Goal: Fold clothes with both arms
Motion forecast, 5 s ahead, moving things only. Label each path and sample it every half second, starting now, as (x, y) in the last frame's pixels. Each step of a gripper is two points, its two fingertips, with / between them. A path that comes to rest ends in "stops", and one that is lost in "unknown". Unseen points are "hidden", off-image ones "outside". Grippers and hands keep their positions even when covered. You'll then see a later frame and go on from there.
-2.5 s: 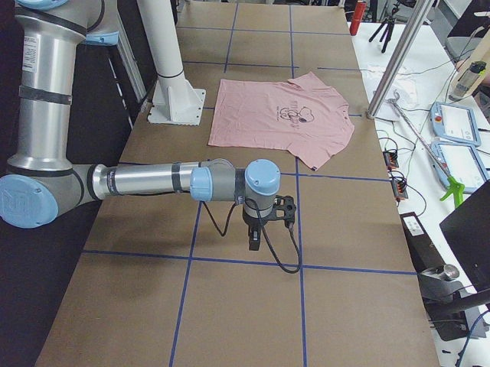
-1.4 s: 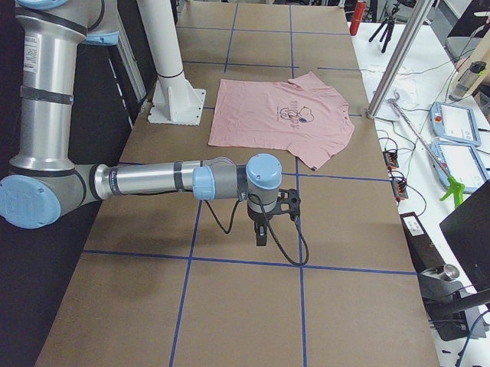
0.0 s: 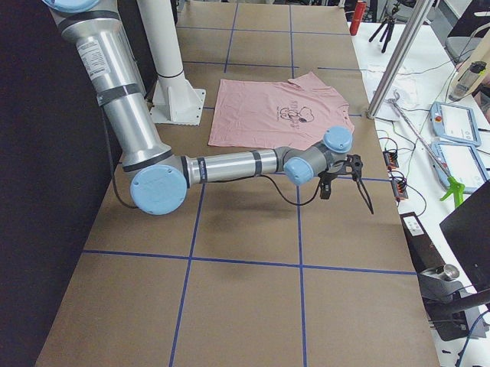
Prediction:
robot's left gripper: outside outside outside outside outside outside outside outside outside (296, 19)/(294, 24) (308, 48)/(306, 54)
robot's right gripper: (322, 176)/(322, 197) (323, 151)/(321, 167) (321, 155)/(319, 167) (318, 163)/(316, 173) (316, 169)/(315, 171) (317, 162)/(317, 163) (318, 143)/(318, 144) (320, 138)/(320, 138) (322, 126)/(319, 134) (319, 112)/(315, 129) (315, 121)/(311, 138)

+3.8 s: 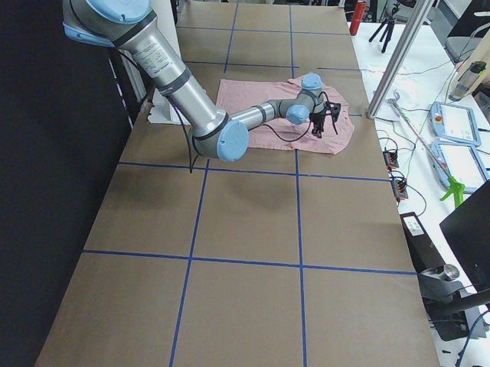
robot's left gripper: outside (292, 9)/(289, 13) (305, 37)/(303, 43) (311, 61)/(310, 67) (312, 67)/(311, 72) (311, 71)/(311, 75) (311, 74)/(311, 76) (311, 75)/(311, 75) (304, 83)/(304, 83) (305, 92)/(305, 92) (311, 93)/(311, 94)
robot's right gripper: (321, 133)/(320, 138) (319, 113)/(316, 128) (317, 117)/(314, 135) (312, 124)/(308, 142) (311, 126)/(307, 144) stops

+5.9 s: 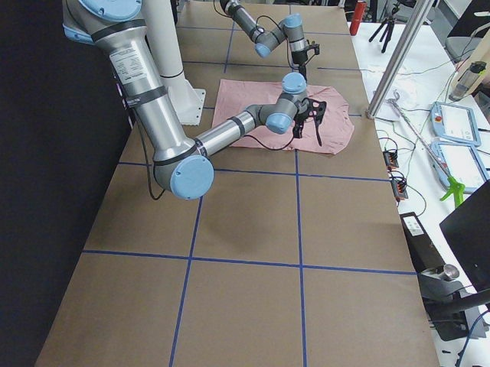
robot's left gripper: (301, 80)/(300, 84) (286, 77)/(286, 79) (281, 75)/(283, 77) (280, 72)/(282, 74) (281, 72)/(283, 74) (281, 72)/(284, 74) (278, 69)/(281, 70) (247, 69)/(251, 74) (227, 75)/(231, 81) (222, 77)/(226, 83) (222, 79)/(225, 83)
robot's right gripper: (299, 114)/(293, 131) (255, 115)/(246, 129) (226, 123)/(217, 134) (217, 135)/(207, 144) (216, 138)/(207, 146) (213, 142)/(210, 145) (212, 139)/(212, 139) stops

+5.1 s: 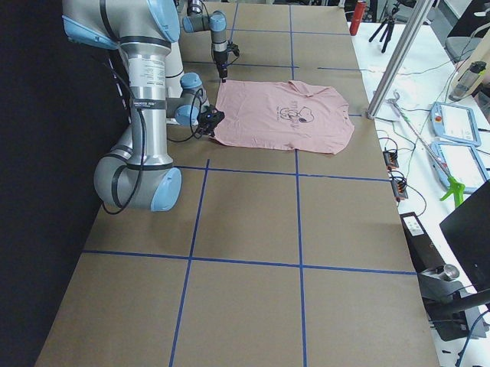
pink T-shirt: (281, 116) (281, 116) (281, 116) (281, 115) (282, 113) (288, 112) (296, 112) (302, 111) stops
robot's left gripper: (222, 79)/(225, 83) (222, 80)/(224, 83) (222, 81)/(222, 81) (209, 75)/(209, 75) (235, 70)/(235, 70) (278, 70)/(278, 70) (305, 67)/(305, 67) (314, 71)/(314, 71) (316, 74)/(317, 74) stops
robot's right gripper: (213, 136)/(213, 136) (214, 136)/(213, 136) (213, 135)/(213, 136) (209, 131)/(209, 131) (231, 124)/(231, 124) (279, 127)/(279, 127) (316, 131)/(316, 131) (326, 134)/(326, 134) (328, 139)/(328, 140) (329, 140)/(328, 141) (330, 131)/(326, 137)

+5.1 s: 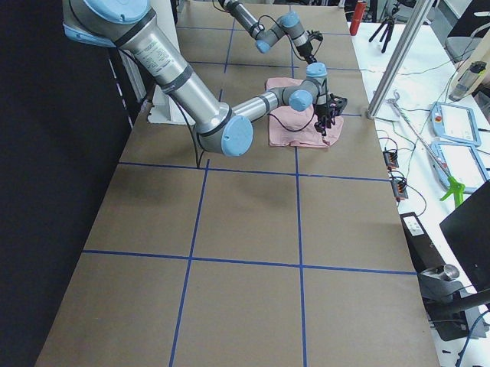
pink T-shirt: (303, 112) (303, 112) (303, 112) (303, 112) (303, 112) (301, 113) (279, 118) (257, 123) (243, 127) stops
robot's left gripper: (317, 73)/(318, 74) (313, 67)/(314, 68) (312, 66)/(313, 67) (312, 66)/(313, 67) (312, 66)/(313, 67) (312, 66)/(314, 67) (312, 66)/(313, 66) (303, 66)/(305, 67) (280, 69)/(282, 69) (262, 77)/(266, 79) (256, 83)/(259, 86)
robot's right gripper: (329, 130)/(325, 136) (297, 130)/(290, 139) (284, 135)/(277, 145) (280, 138)/(273, 146) (273, 142)/(271, 144) (267, 141)/(267, 141) (233, 134)/(233, 135) (192, 124)/(192, 124) (201, 113)/(194, 121) (228, 105)/(215, 119) (231, 108)/(218, 122)

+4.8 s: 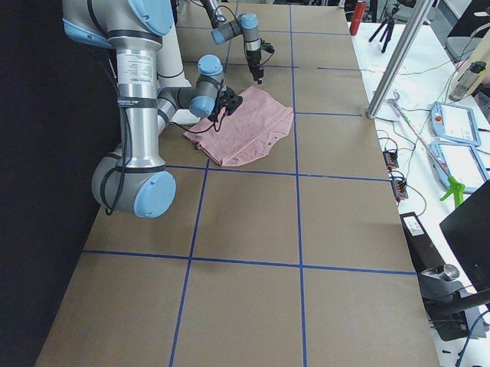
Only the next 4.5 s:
pink T-shirt: (243, 127) (243, 127) (243, 127) (243, 127) (250, 123) (258, 118) (270, 114) (279, 112) stops
robot's left gripper: (257, 82)/(261, 85) (254, 84)/(258, 88) (252, 86)/(255, 89) (251, 88)/(254, 92) (254, 90)/(254, 90) (270, 81)/(270, 81) (305, 78)/(305, 78) (324, 82)/(324, 82) (316, 74)/(318, 75) (304, 66)/(306, 67)
robot's right gripper: (230, 107)/(218, 121) (231, 110)/(219, 123) (232, 111)/(219, 125) (232, 112)/(220, 125) (232, 111)/(219, 125) (234, 111)/(221, 124) (239, 108)/(226, 121) (244, 103)/(231, 117) (246, 104)/(234, 118) (239, 112)/(229, 123)

